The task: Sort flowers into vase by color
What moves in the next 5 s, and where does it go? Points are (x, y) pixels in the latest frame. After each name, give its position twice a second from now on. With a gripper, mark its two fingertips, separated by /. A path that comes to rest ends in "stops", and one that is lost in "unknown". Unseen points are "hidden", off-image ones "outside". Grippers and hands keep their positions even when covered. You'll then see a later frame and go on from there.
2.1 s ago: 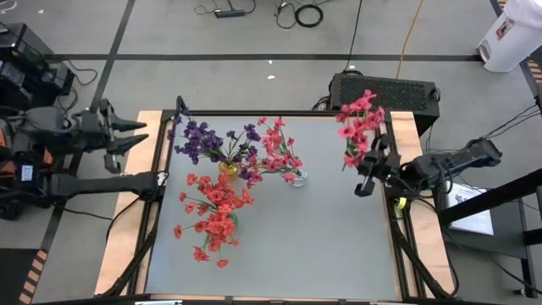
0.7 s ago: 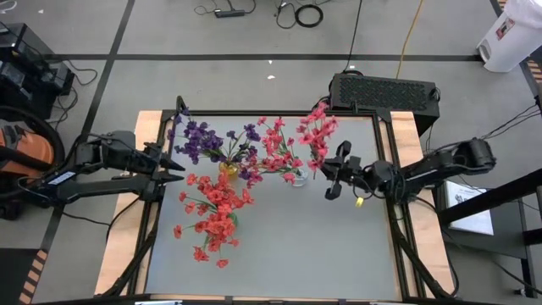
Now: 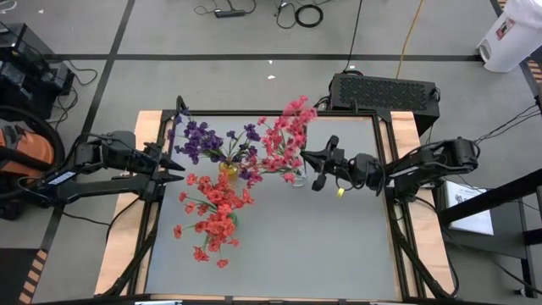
pink flower bunch: (294, 135) (291, 135) (288, 135) (285, 136) (281, 141) (280, 145) (281, 146) stops
robot's left gripper: (186, 170)/(184, 178) (186, 170)/(184, 178) (185, 170)/(184, 178) (185, 171)/(184, 179) (185, 171)/(184, 179) (185, 172)/(184, 179) (185, 172)/(184, 179) (184, 173)/(183, 181) (182, 176)/(181, 183) (179, 179)/(176, 187) (190, 179)/(188, 186)
robot's right gripper: (300, 154)/(300, 154) (298, 151)/(298, 151) (295, 151)/(295, 151) (294, 153)/(294, 153) (293, 158)/(293, 158) (293, 162)/(293, 162) (293, 164)/(294, 161) (298, 166)/(302, 157) (312, 164)/(315, 153) (327, 176)/(329, 165) (335, 184)/(338, 174)

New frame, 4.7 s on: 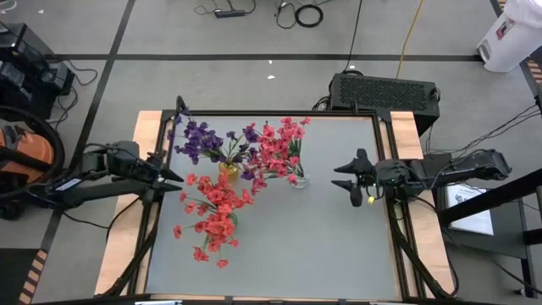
robot's left gripper: (182, 181)/(180, 188) (194, 177)/(192, 184) (203, 181)/(200, 188) (204, 183)/(201, 190) (204, 181)/(202, 188) stops
robot's right gripper: (331, 181)/(333, 171) (335, 185)/(337, 175) (333, 190)/(333, 178) (339, 194)/(338, 183) (352, 187)/(350, 175) (345, 193)/(344, 184) stops

